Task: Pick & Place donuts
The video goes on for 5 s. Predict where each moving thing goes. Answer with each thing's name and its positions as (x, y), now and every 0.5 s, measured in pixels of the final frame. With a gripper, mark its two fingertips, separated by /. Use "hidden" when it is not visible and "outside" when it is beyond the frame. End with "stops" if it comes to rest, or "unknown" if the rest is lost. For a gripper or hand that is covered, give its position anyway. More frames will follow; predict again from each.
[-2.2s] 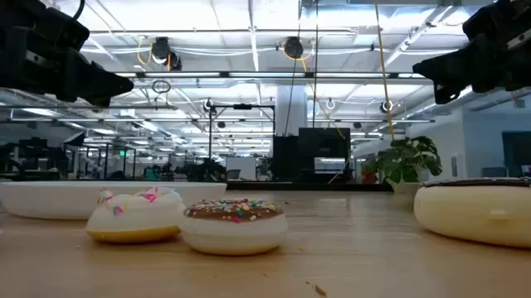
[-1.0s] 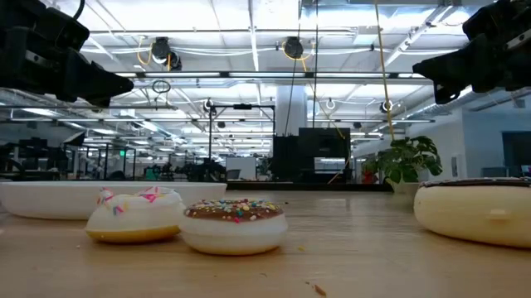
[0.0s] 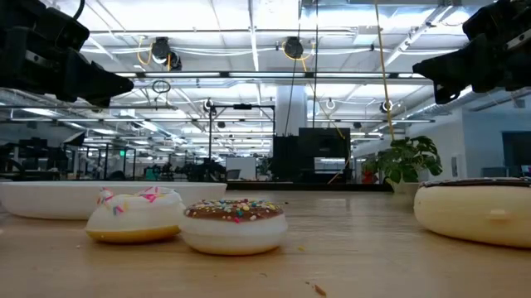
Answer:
robot's left gripper: (135, 84)/(131, 82) (135, 84)/(131, 82) (135, 84)/(131, 82) (135, 84)/(131, 82) (135, 84)/(132, 82) (135, 84)/(132, 81) (139, 82)/(137, 79) (136, 44)/(133, 41) (106, 21)/(106, 20) (36, 52)/(26, 45) outside
robot's right gripper: (417, 74)/(417, 74) (417, 74)/(417, 74) (417, 74)/(417, 74) (417, 74)/(417, 74) (417, 63)/(417, 63) (417, 58)/(417, 58) (418, 46)/(418, 46) (418, 42)/(418, 42) (415, 28)/(415, 28) (408, 61)/(408, 61) (411, 69)/(411, 69)

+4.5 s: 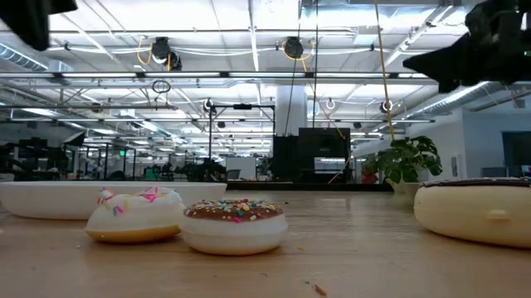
red-frosted donut: hidden hidden hidden hidden hidden hidden (39, 62) (152, 116) (165, 163) (162, 145) (155, 110)
robot's left gripper: (36, 52)/(26, 45) outside outside outside outside outside (60, 65)/(35, 46) (161, 131)/(152, 129) (174, 180)/(165, 186) (169, 173)/(160, 177) (161, 123)/(155, 120)

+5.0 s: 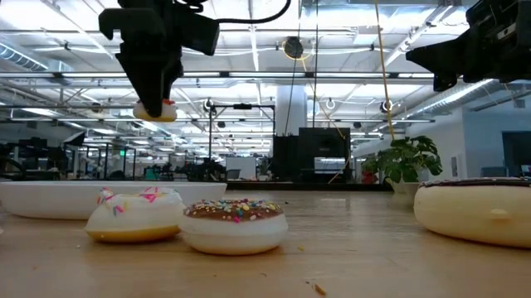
red-frosted donut: (155, 110) (152, 144) (153, 172) (163, 176) (156, 187) stops
robot's left gripper: (161, 123)/(155, 120) (165, 155)/(157, 155) (162, 183)/(152, 186) (167, 183)/(156, 186) (170, 181)/(152, 188) (158, 140)/(138, 139) (131, 77)/(118, 70) outside outside outside outside

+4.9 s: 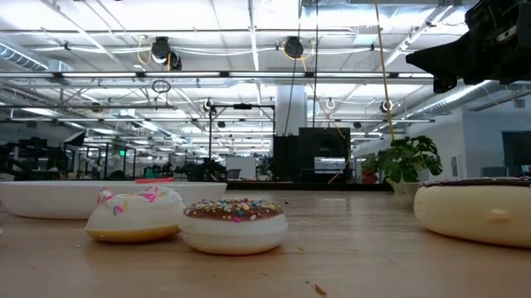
robot's left gripper: outside (67, 14)/(58, 7) outside (26, 92)/outside (7, 189)/outside (4, 239)/outside (0, 254)/outside outside (8, 35)/outside outside outside

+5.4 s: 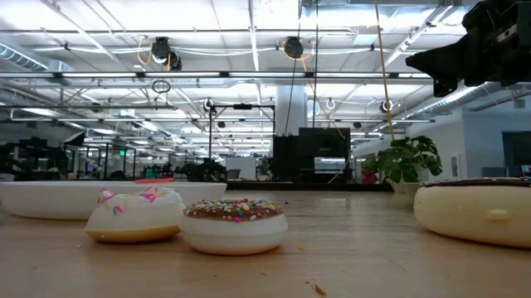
blue-frosted donut: hidden hidden hidden (85, 1) (76, 3) (68, 8) (74, 12) (79, 17) (75, 58) (106, 135) (91, 157)
robot's left gripper: outside outside (91, 2)/outside (80, 14)/outside (76, 19)/(61, 2) (68, 25)/(53, 11) (75, 26)/(63, 14) (81, 38)/(70, 29) (83, 79)/(66, 72) (113, 154)/(96, 151) (91, 182)/(71, 182)

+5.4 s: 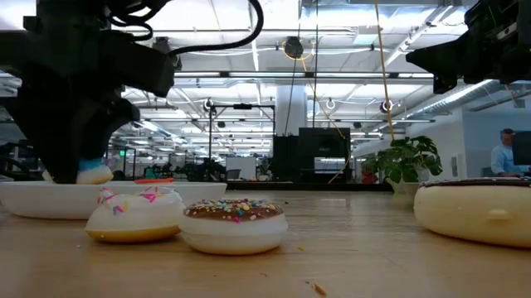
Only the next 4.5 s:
blue-frosted donut: (78, 174) (67, 191) (70, 193) stops
robot's left gripper: (87, 190)/(65, 192) (75, 204)/(57, 208) (85, 202)/(49, 206) (126, 92)/(102, 57) (117, 38)/(116, 37) (155, 20)/(151, 13) (157, 22)/(153, 16) (153, 23)/(149, 17) (159, 38)/(158, 33) (175, 40)/(173, 35)

